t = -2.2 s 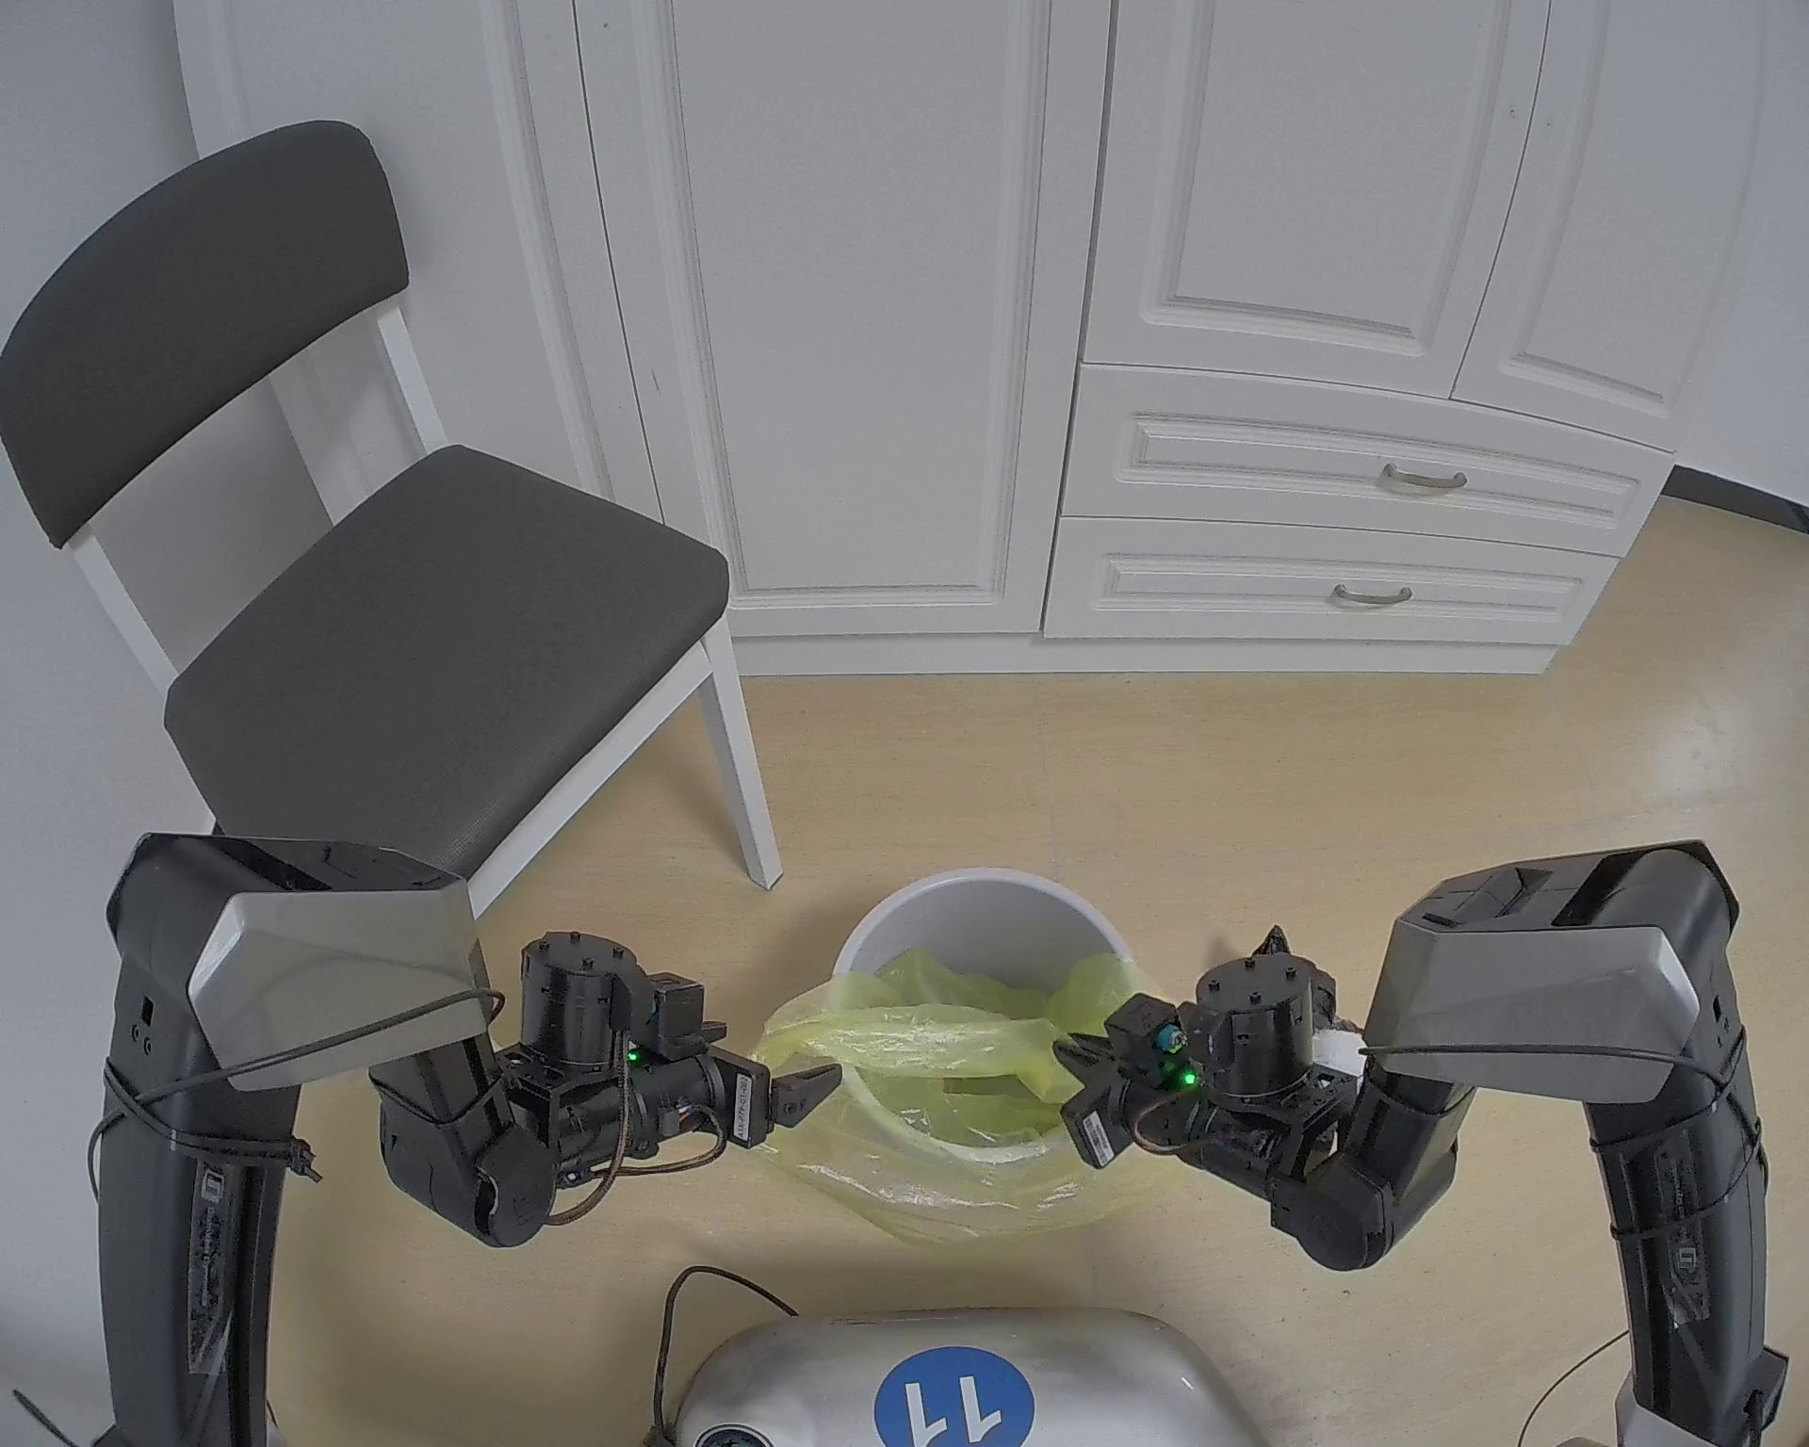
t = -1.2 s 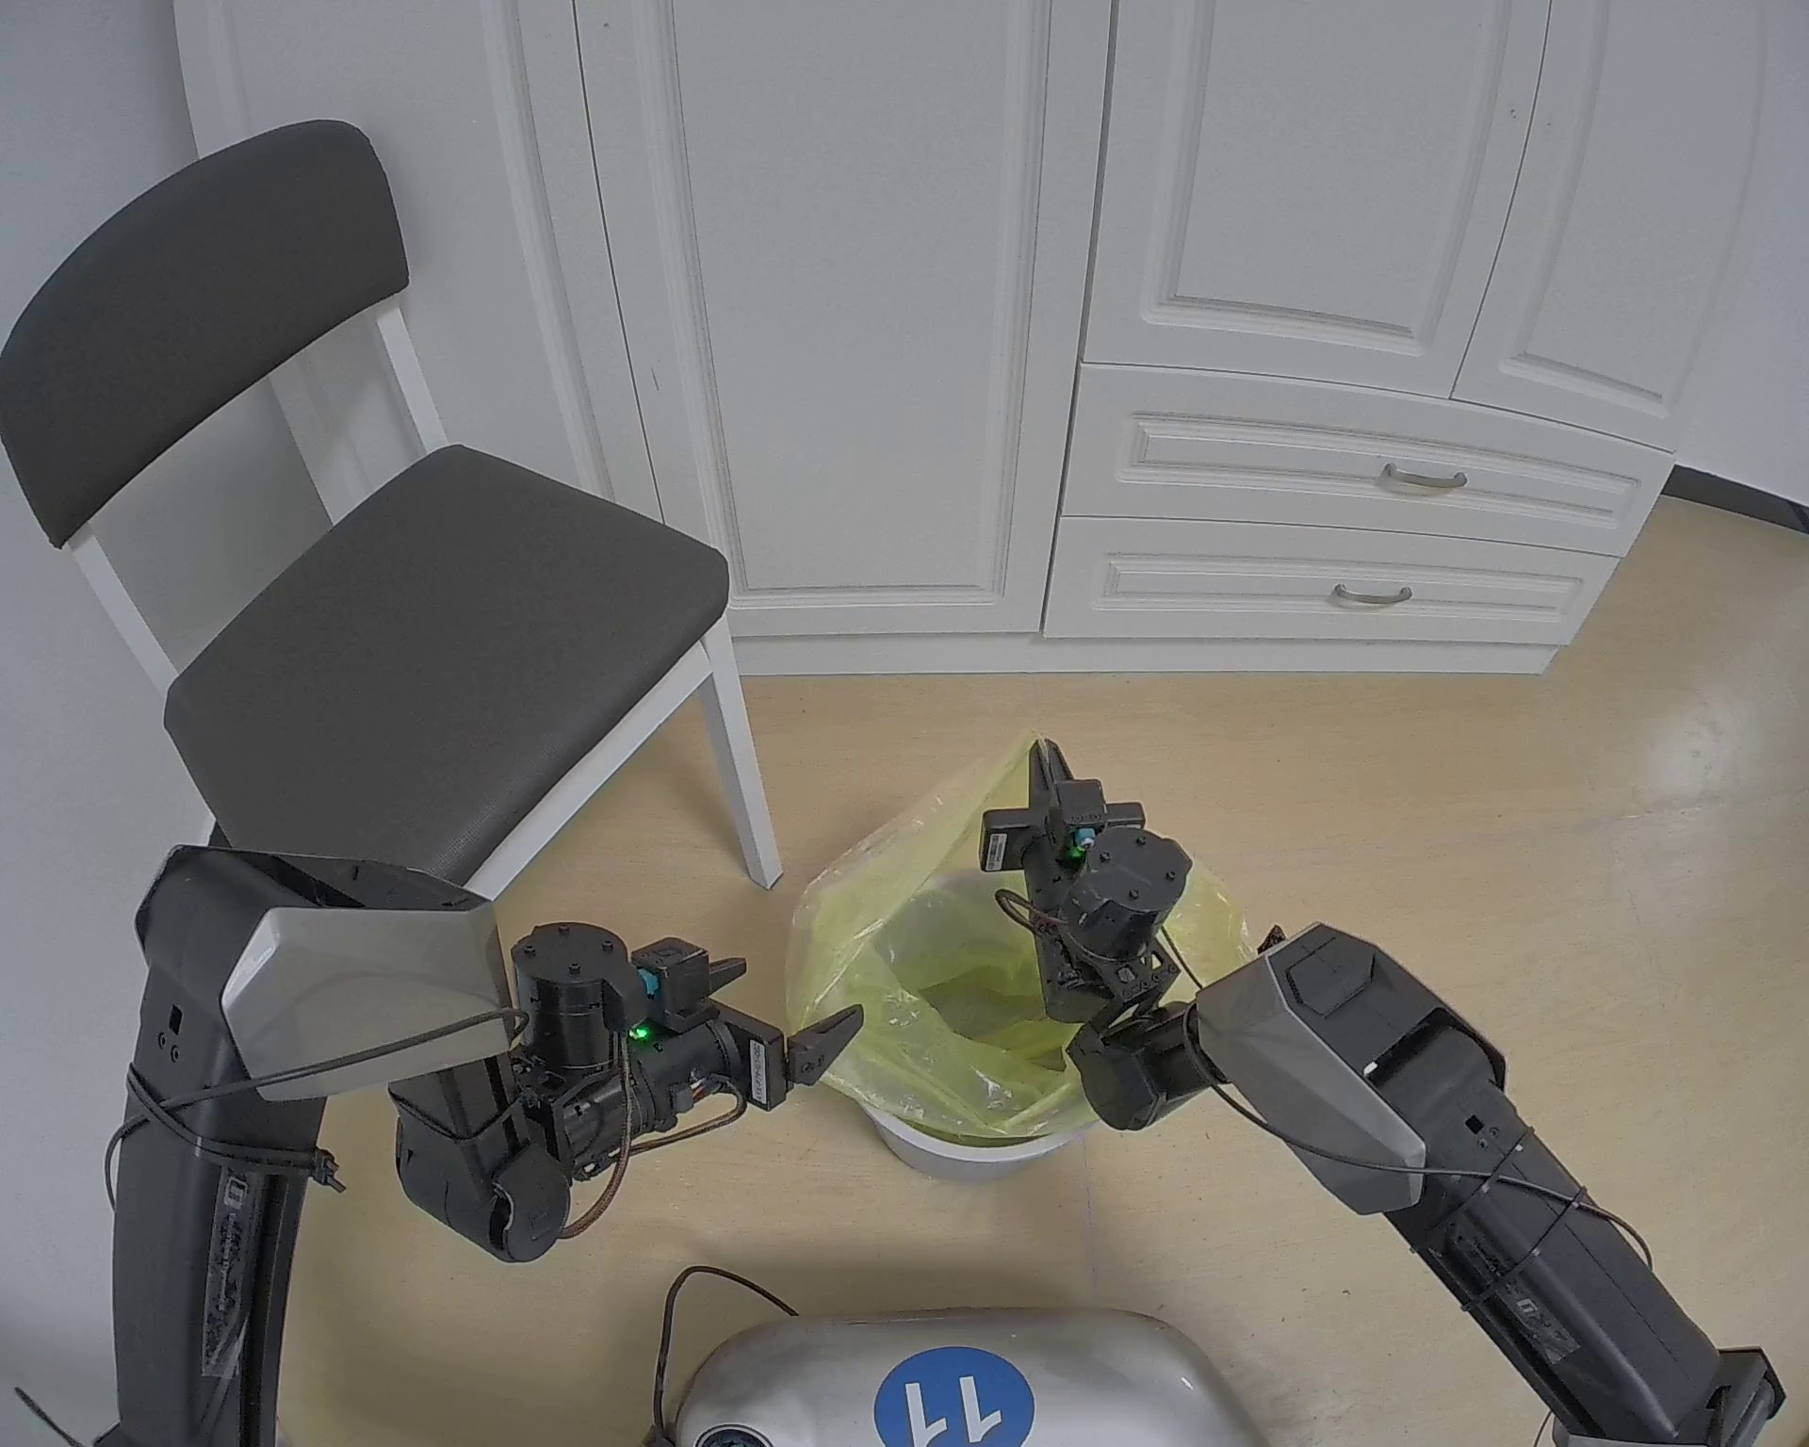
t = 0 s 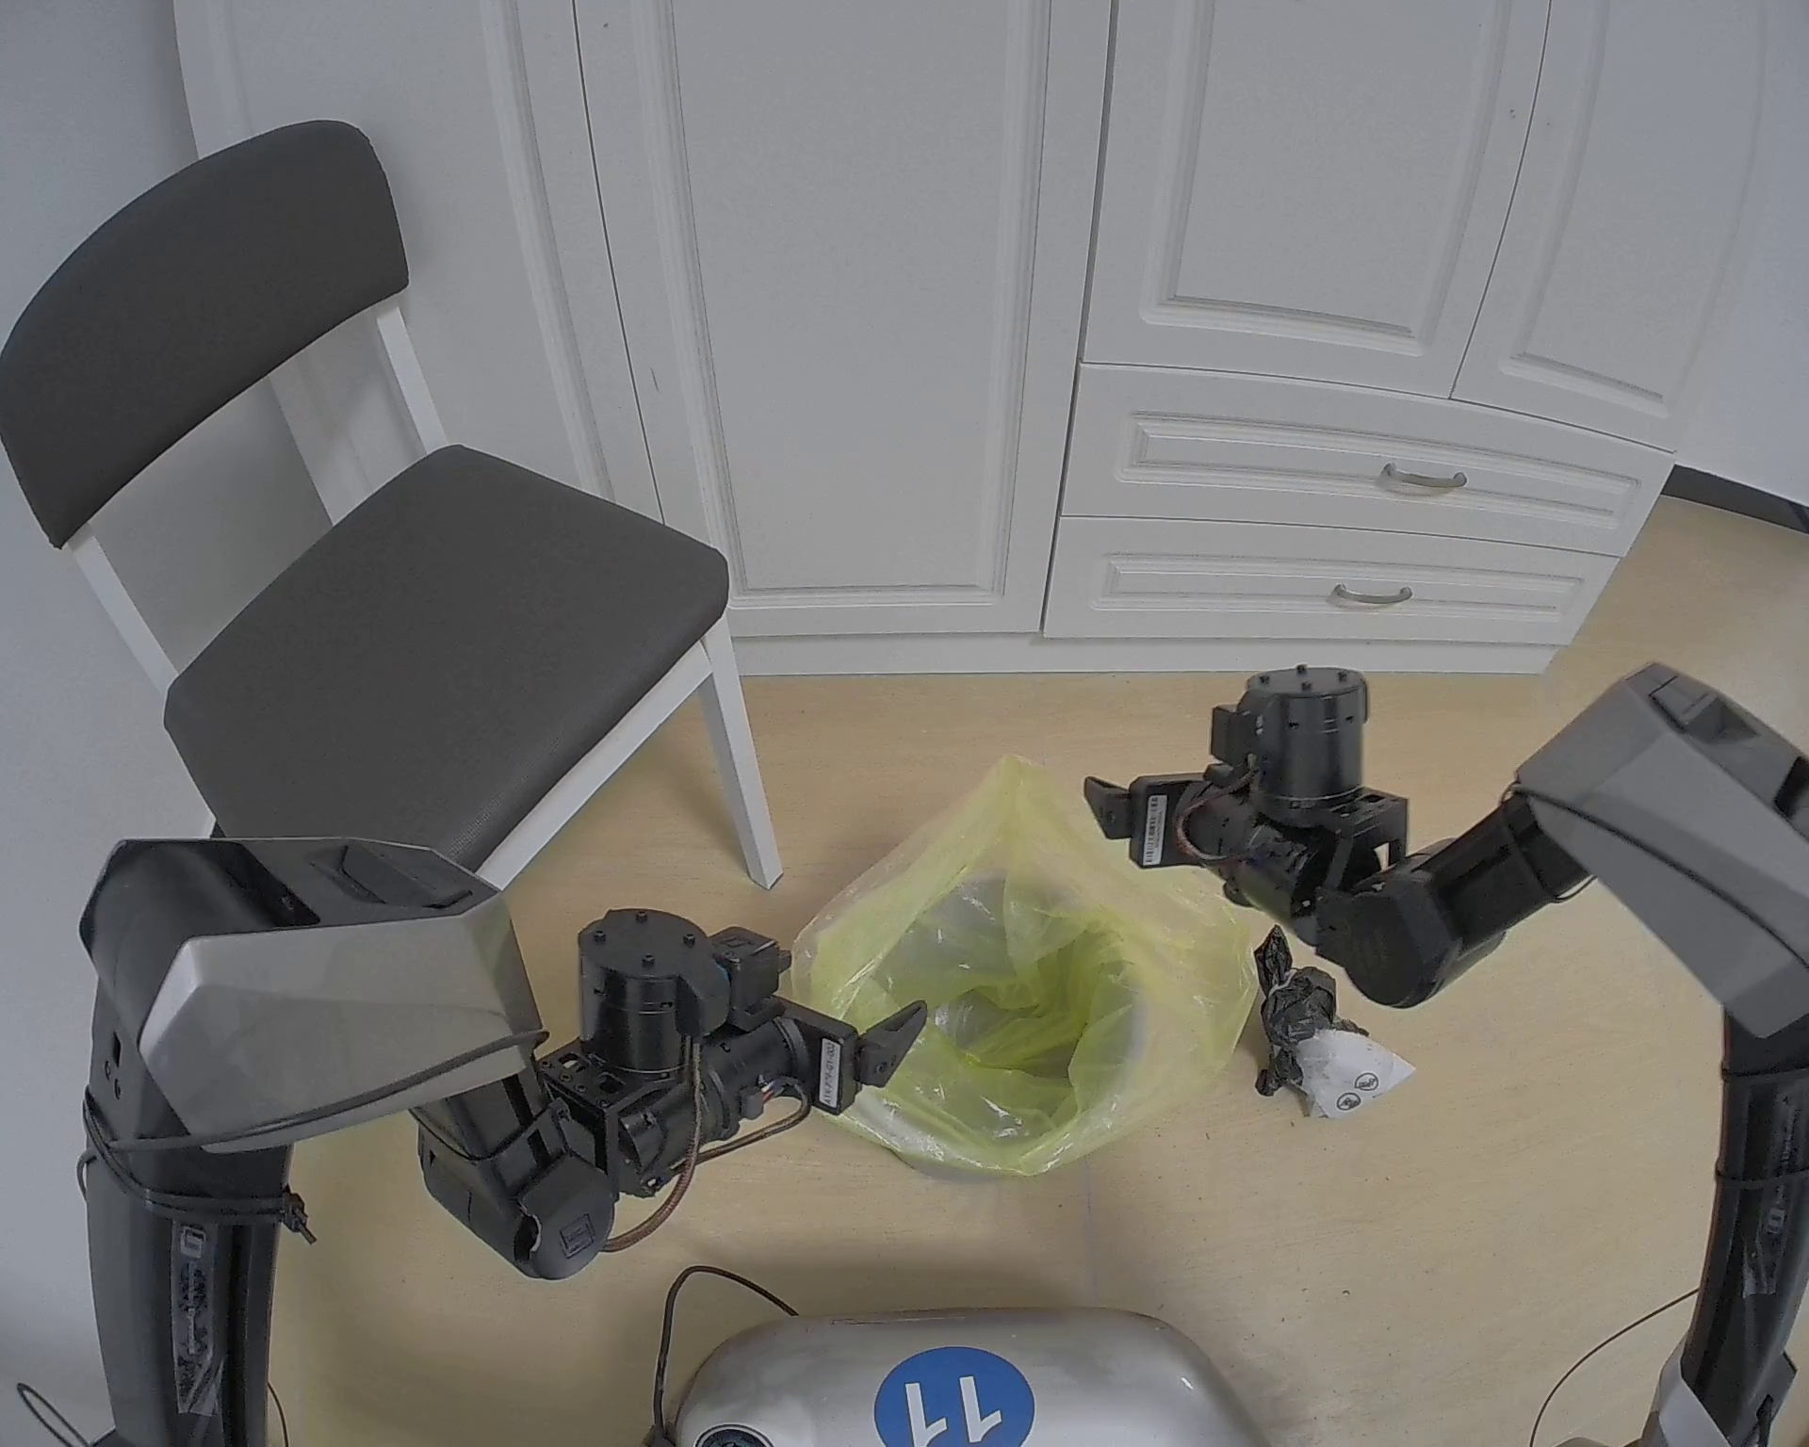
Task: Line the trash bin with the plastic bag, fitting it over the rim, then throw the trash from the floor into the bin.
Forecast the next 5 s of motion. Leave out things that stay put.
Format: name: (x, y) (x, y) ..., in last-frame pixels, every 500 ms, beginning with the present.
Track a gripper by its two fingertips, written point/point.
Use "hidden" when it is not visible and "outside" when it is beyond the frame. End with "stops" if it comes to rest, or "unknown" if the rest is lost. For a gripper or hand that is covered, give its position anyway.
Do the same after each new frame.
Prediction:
yellow plastic bag: (1018, 978) (1018, 978) (1018, 978) (1016, 973) (1008, 949) (1002, 951) (996, 971) (993, 990) stops
robot's left gripper: (789, 960)/(918, 1008) (841, 927)/(982, 977) (799, 909)/(940, 948) (736, 890)/(867, 902) (724, 867)/(849, 864) (699, 870)/(817, 858) (695, 886)/(810, 875) (671, 923)/(786, 922) (664, 891)/(785, 891) (678, 872)/(804, 874) (687, 872)/(818, 876)
robot's right gripper: (1096, 782)/(1223, 774) (1171, 717)/(1299, 697) (1152, 924)/(1272, 901) (1158, 909)/(1270, 905) (1145, 864)/(1252, 884) (1144, 868)/(1242, 899) (1133, 891)/(1229, 923) (1154, 930)/(1252, 958) (1172, 913)/(1276, 933) (1170, 925)/(1281, 932) (1143, 1074)/(1256, 1033)

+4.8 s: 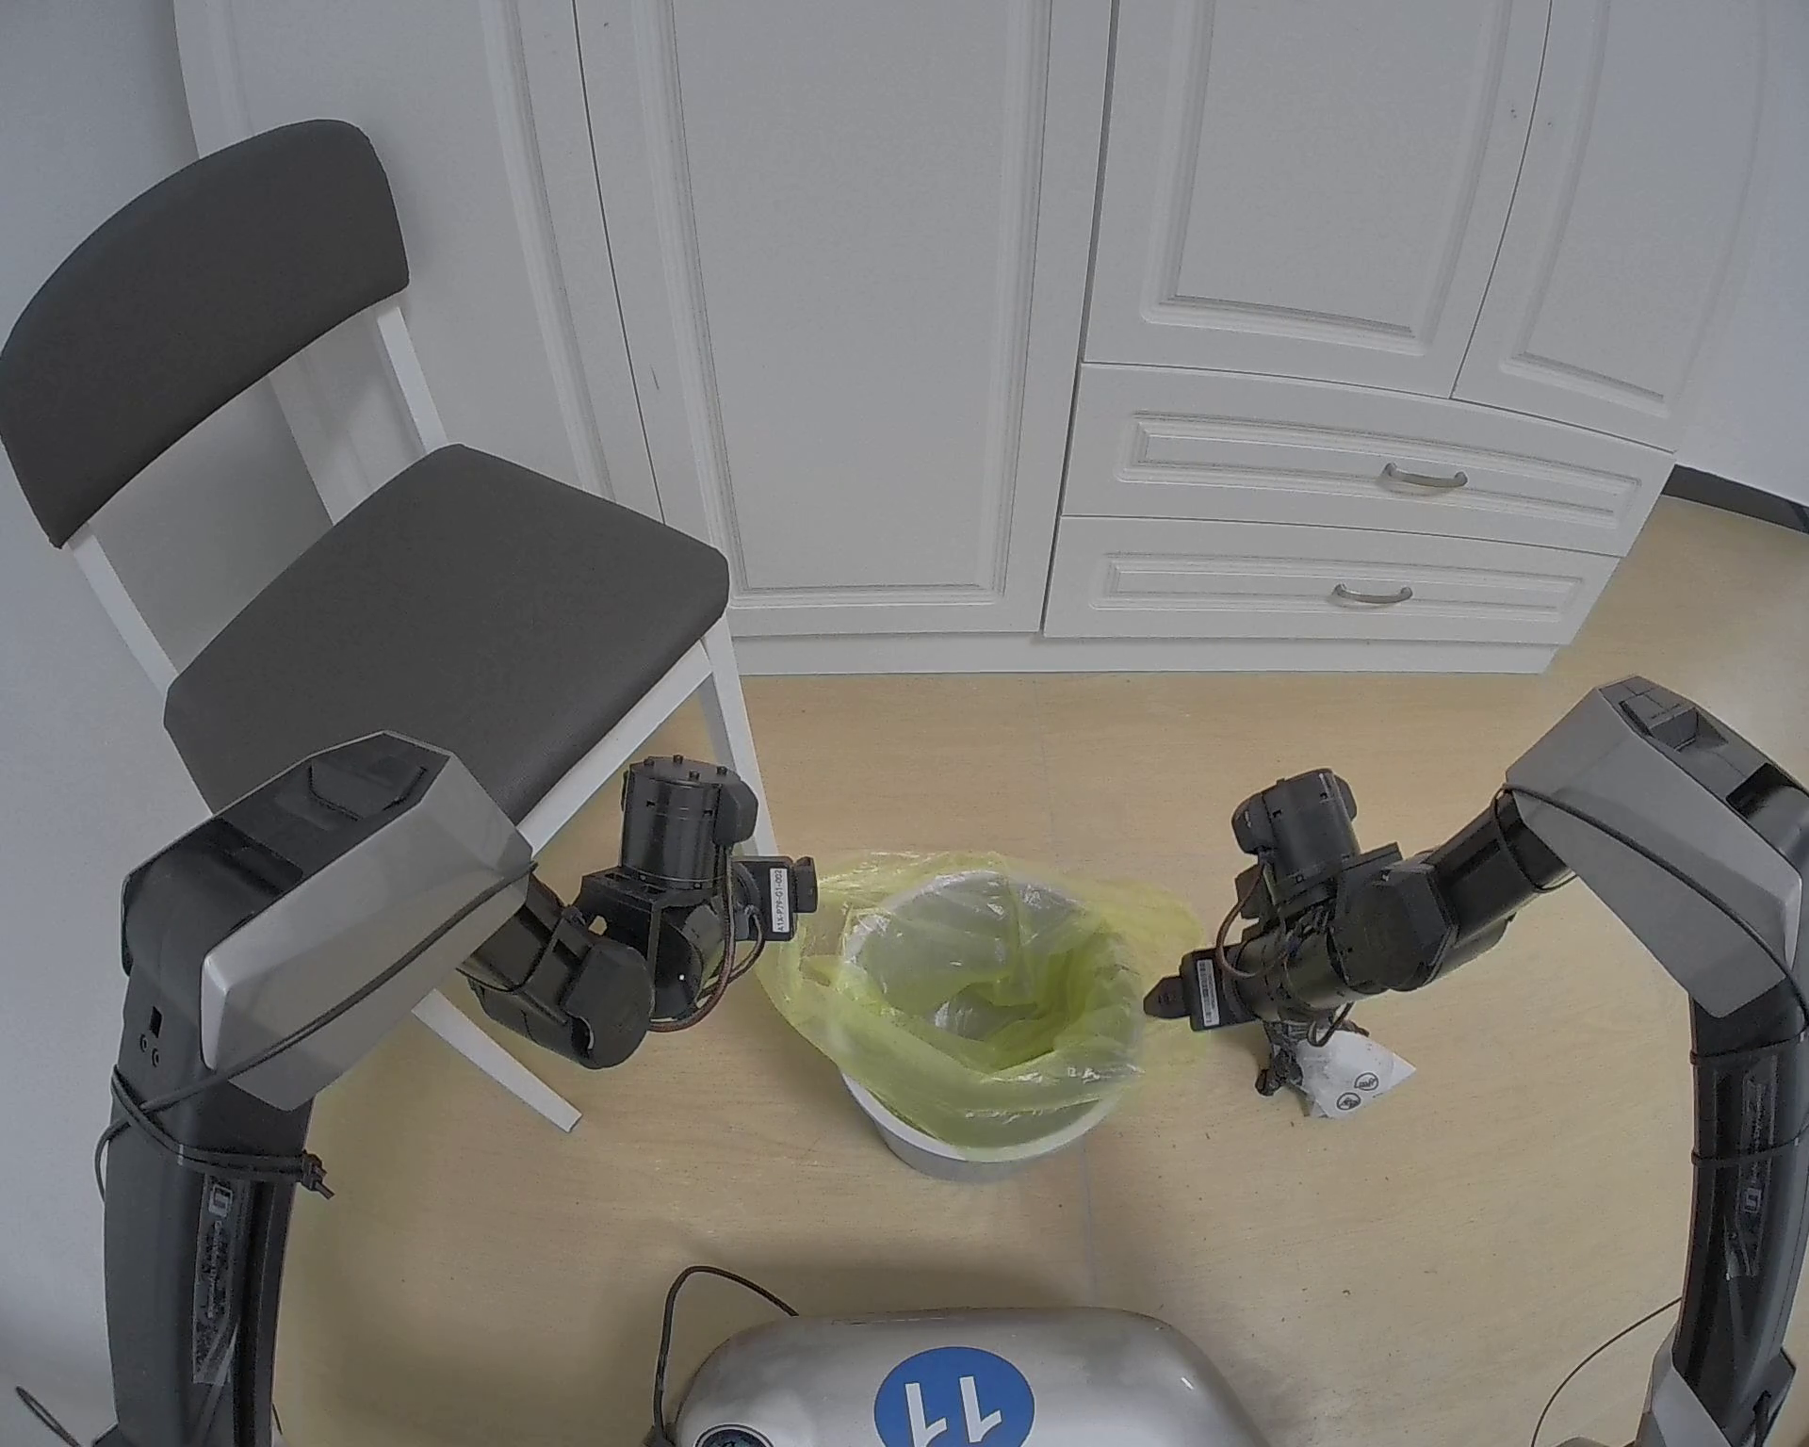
robot's left gripper: (676, 865)/(804, 866) (725, 889)/(859, 905) (760, 945)/(892, 988) (752, 981)/(879, 1033) (733, 966)/(858, 1011) (712, 977)/(834, 1021) (664, 941)/(781, 977) (647, 930)/(763, 959) (676, 919)/(790, 956) (723, 948)/(837, 978) (691, 1005)/(804, 1033)
robot's right gripper: (1155, 1008)/(1269, 987) (1107, 1160)/(1218, 1099) (1013, 1207)/(1132, 1151) (1009, 1213)/(1132, 1145) (1122, 1128)/(1234, 1060) (1169, 1126)/(1272, 1061) (1083, 1183)/(1188, 1119) (1064, 1216)/(1171, 1148) (1115, 1179)/(1216, 1102) (1105, 1166)/(1210, 1098) (1128, 1175)/(1229, 1107)

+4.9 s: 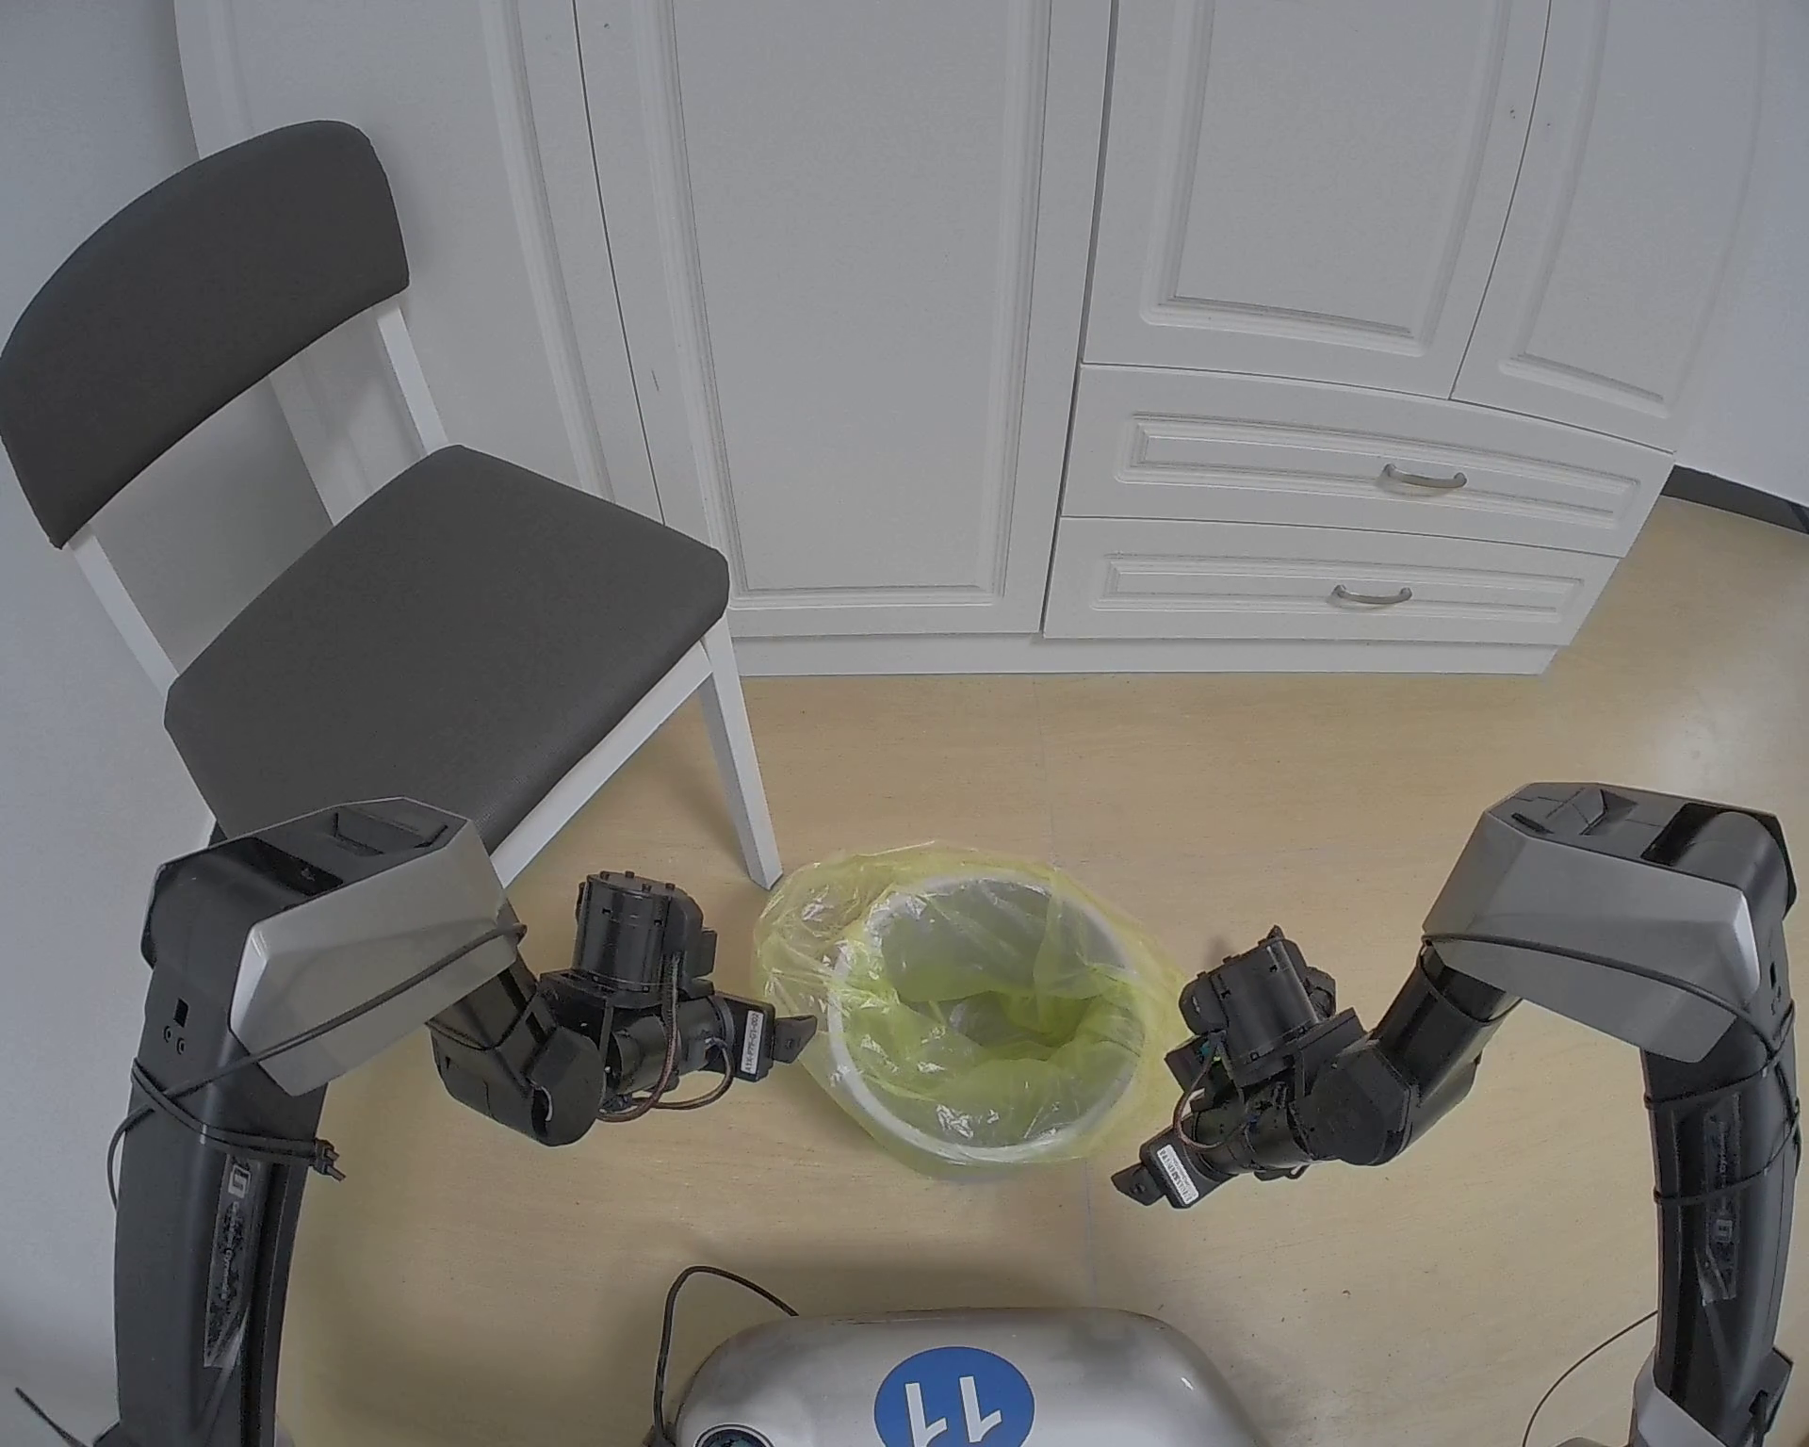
robot's left gripper: (696, 994)/(809, 1022) (682, 1035)/(795, 1064) (685, 1061)/(796, 1094) (687, 1055)/(798, 1089) (695, 1024)/(806, 1055) (687, 997)/(797, 1022) (702, 968)/(813, 983) (720, 960)/(831, 969) (711, 1009)/(822, 1021) (702, 1016)/(814, 1030) (692, 990)/(807, 1007)
robot's right gripper: (1123, 1179)/(1224, 1108) (1152, 1172)/(1253, 1109) (1122, 1134)/(1233, 1071) (1118, 1095)/(1230, 1045) (1140, 1097)/(1247, 1059) (1154, 1050)/(1263, 1024) (1152, 994)/(1261, 986) (1152, 960)/(1256, 968) (1158, 1008)/(1262, 1012) (1164, 1032)/(1266, 1040) (1167, 1036)/(1274, 1031)

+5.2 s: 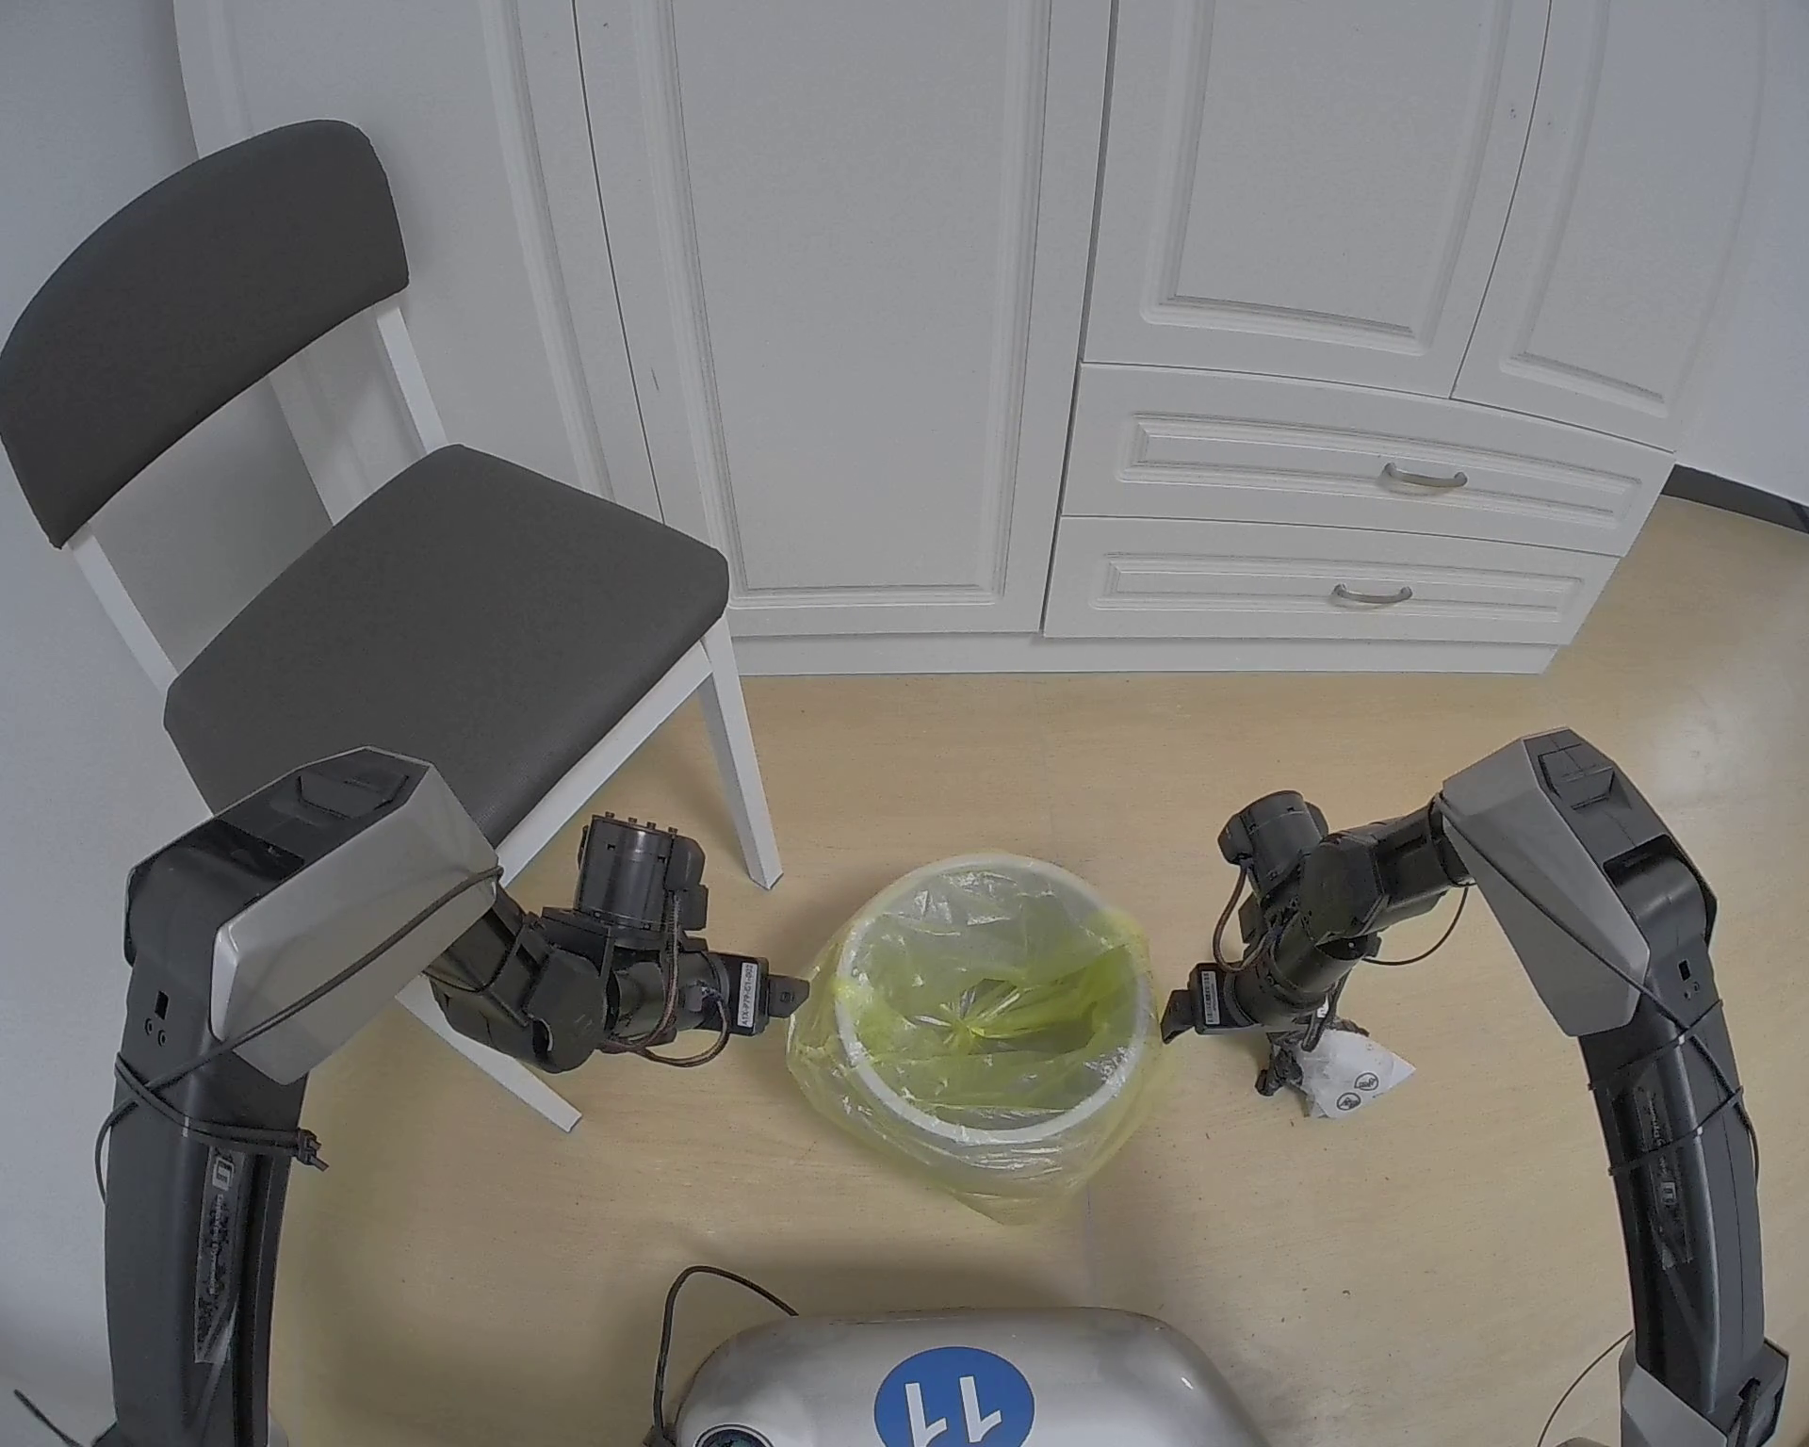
robot's left gripper: (687, 973)/(802, 989) (682, 946)/(795, 960) (697, 940)/(806, 956) (714, 953)/(821, 978) (717, 1000)/(822, 1027) (742, 930)/(843, 958) (740, 945)/(832, 980) (730, 976)/(822, 1005) (724, 996)/(816, 1025) (716, 968)/(810, 996) (704, 886)/(797, 910)
robot's right gripper: (1168, 1036)/(1274, 1031) (1140, 1018)/(1239, 1020) (1131, 950)/(1224, 967) (1142, 990)/(1236, 1004) (1144, 990)/(1237, 1005) (1147, 988)/(1241, 1005) (1148, 989)/(1241, 1006) (1151, 1006)/(1245, 1022) (1151, 1007)/(1245, 1021) (1150, 983)/(1245, 999) (1164, 933)/(1258, 955)

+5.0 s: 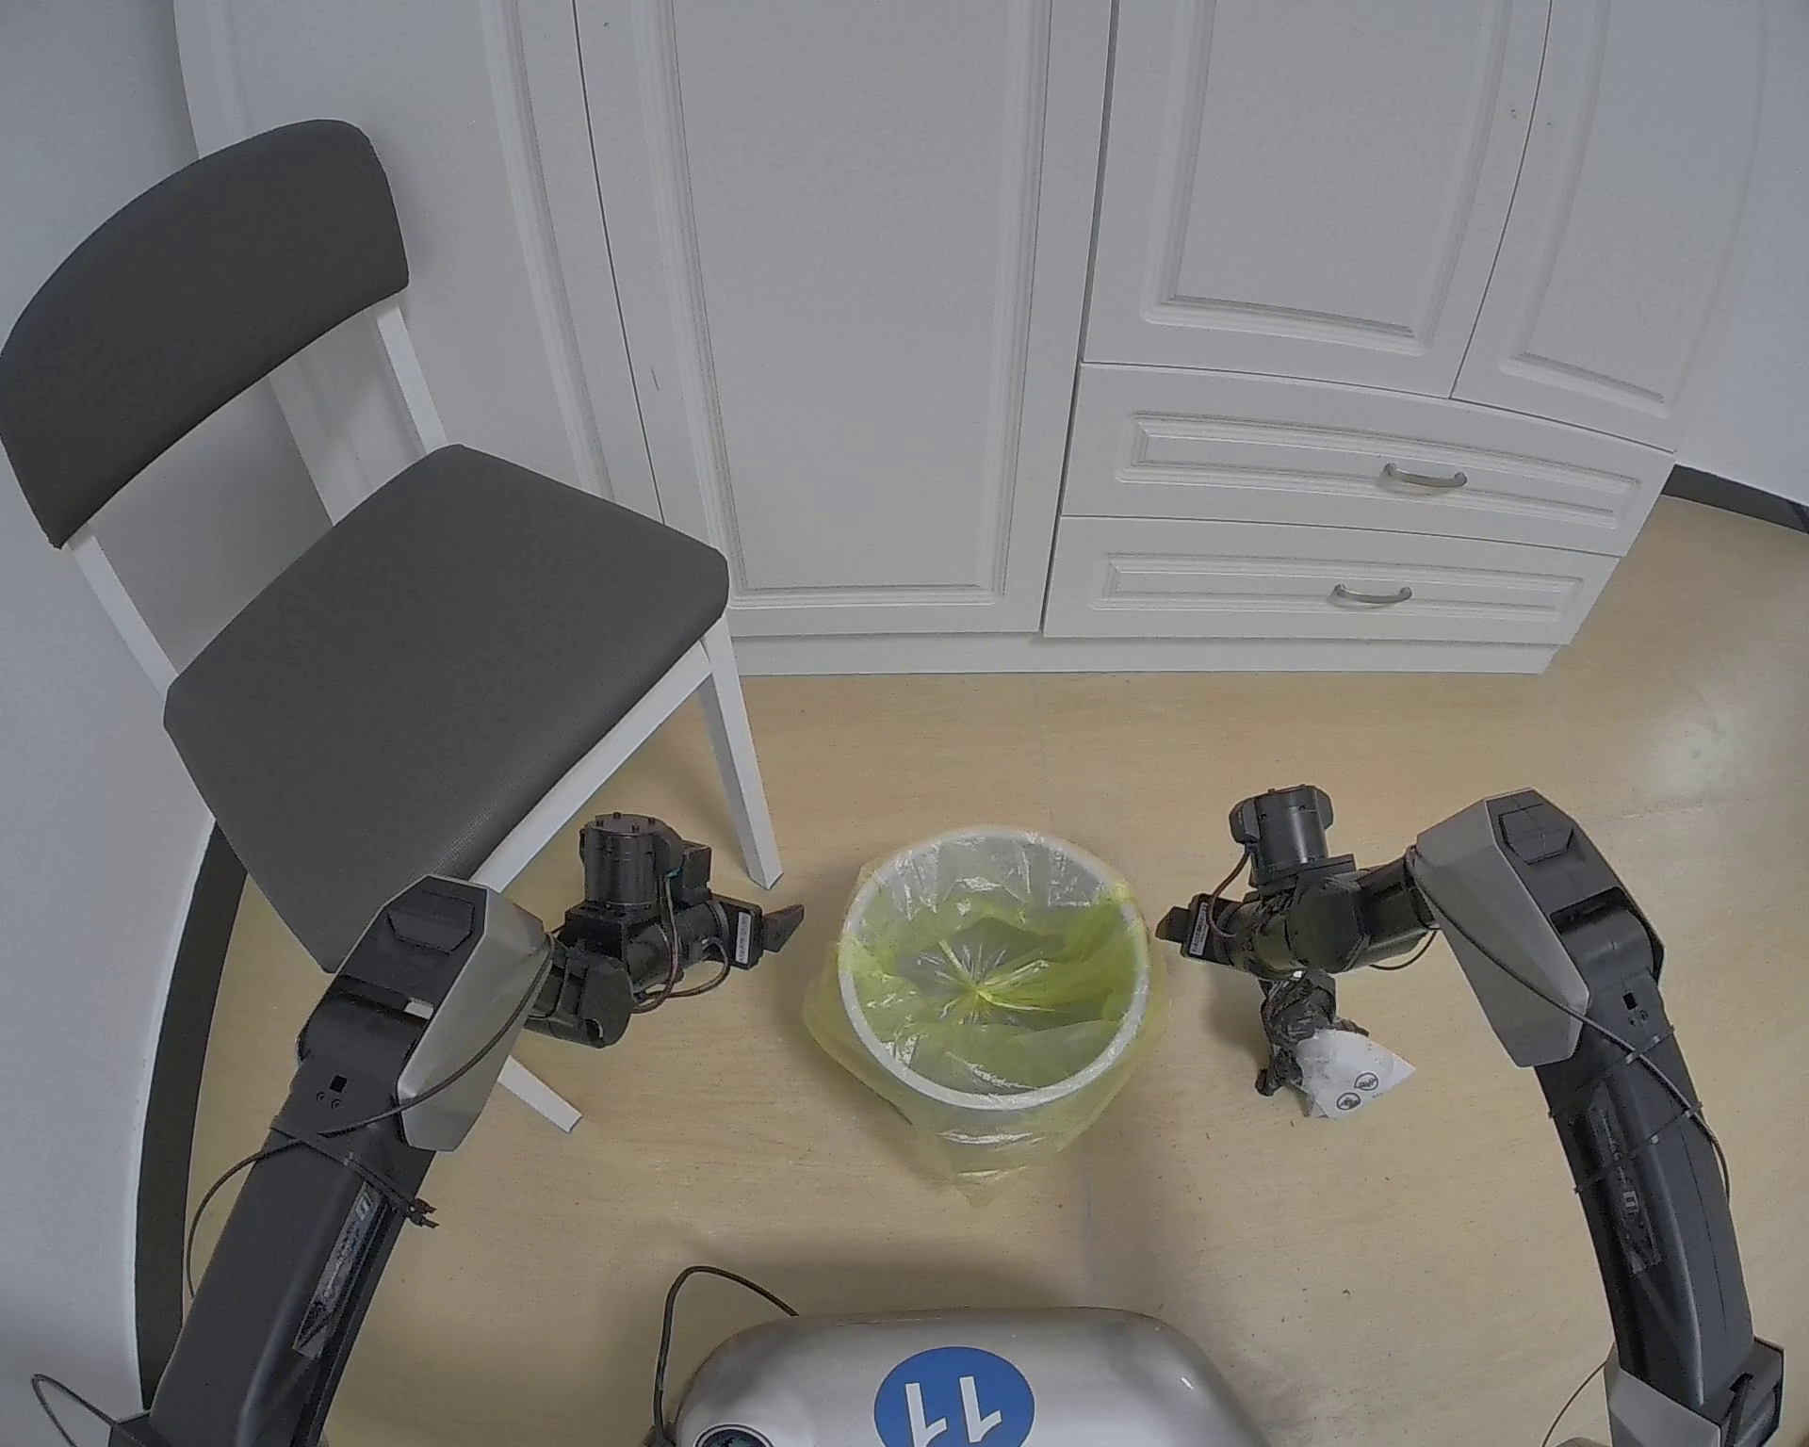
crumpled black and white wrapper: (1323, 1037) (1323, 1037) (1323, 1037) (1323, 1037) (1324, 1039) (1327, 1043) (1329, 1045) (1331, 1025) (1326, 921) (1299, 787) (1276, 739)
robot's left gripper: (704, 886)/(797, 910) (704, 823)/(798, 851) (726, 789)/(824, 831) (746, 735)/(851, 778) (767, 695)/(879, 734) (766, 679)/(881, 715) (756, 660)/(873, 695) (765, 657)/(883, 692) (771, 633)/(892, 666) (755, 561)/(881, 584) (752, 461)/(891, 480)
robot's right gripper: (1164, 933)/(1258, 955) (1170, 915)/(1263, 939) (1168, 909)/(1260, 934) (1184, 905)/(1276, 925) (1268, 929)/(1357, 934) (1265, 1011)/(1353, 1005) (1267, 1030)/(1347, 1023) (1311, 1002)/(1317, 1002) (1314, 900)/(1320, 900) (1299, 763)/(1307, 763) (1282, 708)/(1291, 708)

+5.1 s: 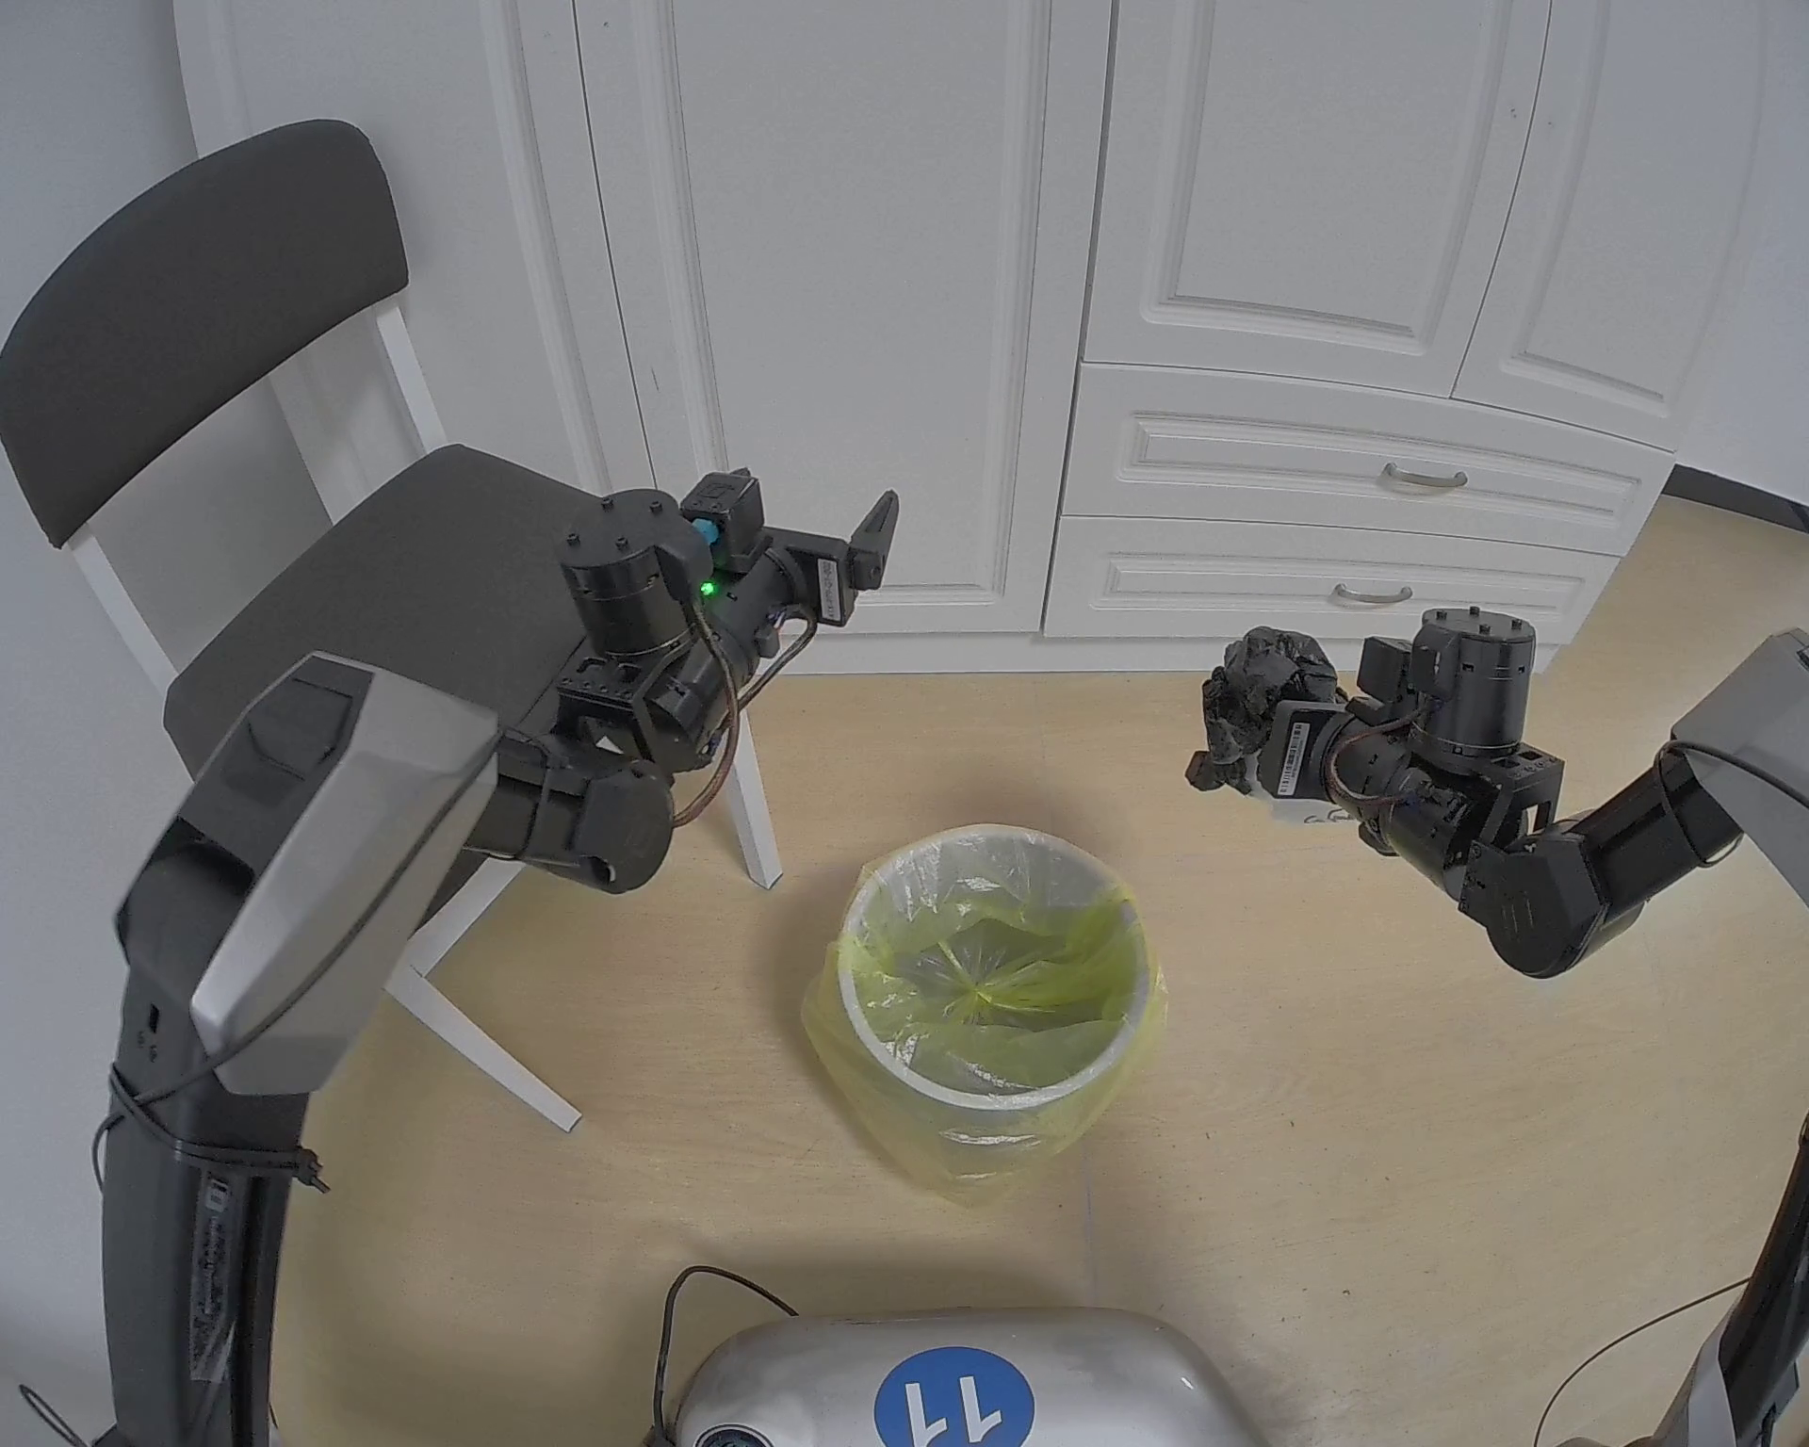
crumpled black and white wrapper: (1272, 729) (1147, 783) (939, 904) (942, 945) (964, 958) (969, 959) (974, 955) (979, 963) (982, 967) stops
robot's left gripper: (744, 477)/(884, 497) (651, 597)/(801, 625) (515, 675)/(680, 736) (547, 691)/(716, 764) (545, 700)/(713, 772) (555, 699)/(722, 770) (556, 704)/(722, 775) (559, 707)/(726, 779) (572, 707)/(740, 781) stops
robot's right gripper: (1279, 706)/(1288, 706) (1163, 756)/(1172, 758) (932, 887)/(941, 890) (951, 908)/(958, 911) (965, 968)/(972, 970) (978, 881)/(984, 884) (977, 940)/(984, 942) (979, 948)/(985, 950) (979, 951)/(986, 952) (963, 948)/(1001, 958) (934, 939)/(1028, 963)

